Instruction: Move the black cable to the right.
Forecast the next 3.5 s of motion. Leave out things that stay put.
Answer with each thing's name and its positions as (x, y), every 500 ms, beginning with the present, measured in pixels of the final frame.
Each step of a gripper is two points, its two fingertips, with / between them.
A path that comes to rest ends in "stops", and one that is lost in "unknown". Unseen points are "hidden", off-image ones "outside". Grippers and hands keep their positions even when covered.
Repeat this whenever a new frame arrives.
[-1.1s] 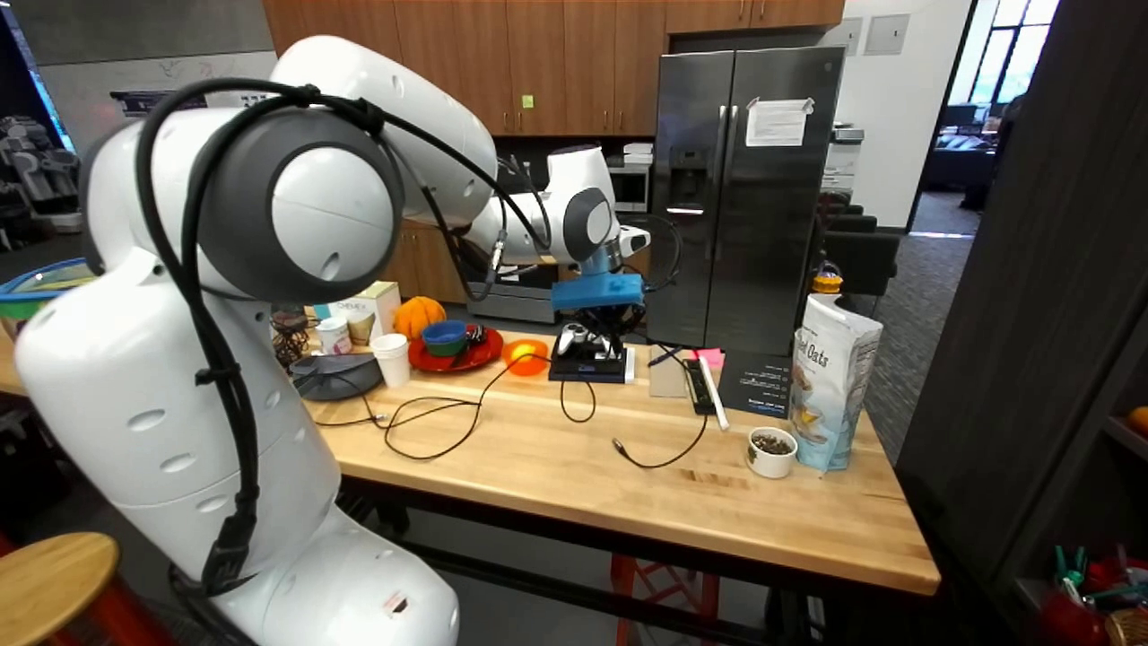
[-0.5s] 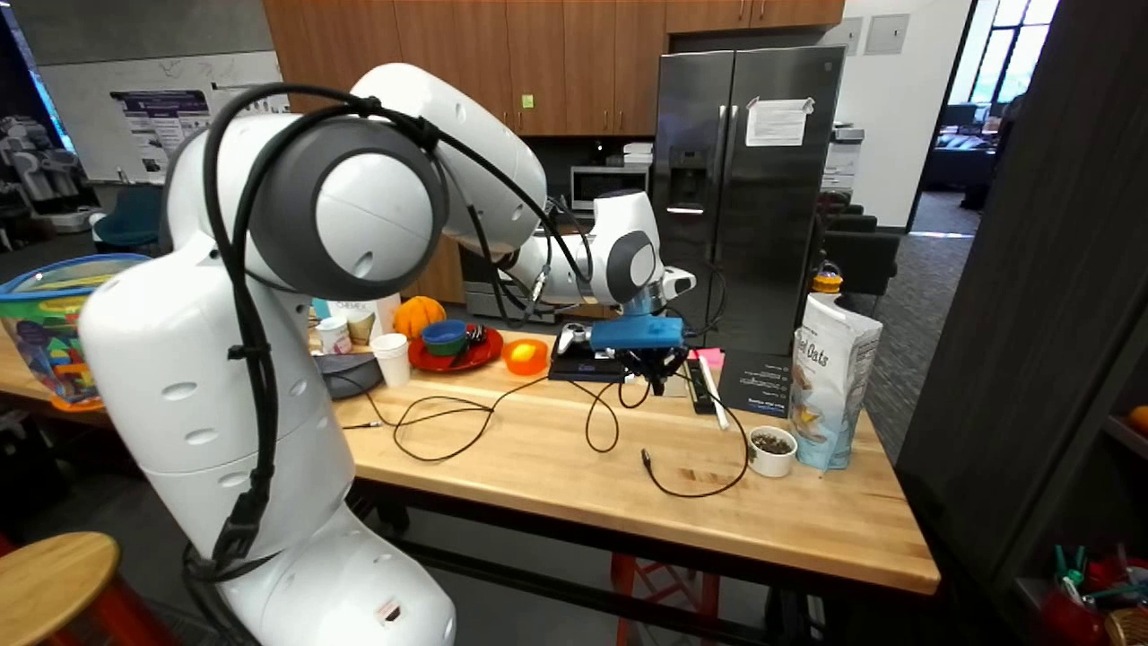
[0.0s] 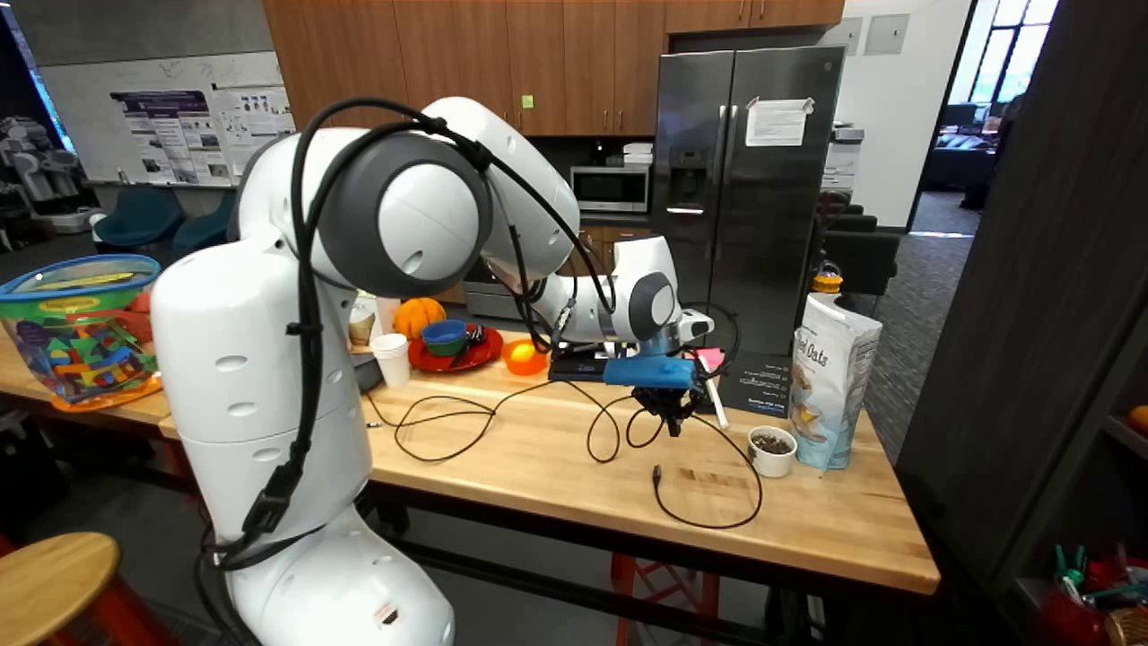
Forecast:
gripper: (678, 433)/(677, 433) (685, 467)/(674, 465) (697, 471)/(662, 464) (696, 455)/(651, 447) (669, 412)/(626, 400) (576, 364)/(534, 351) (463, 361)/(418, 355) (433, 370)/(387, 367)

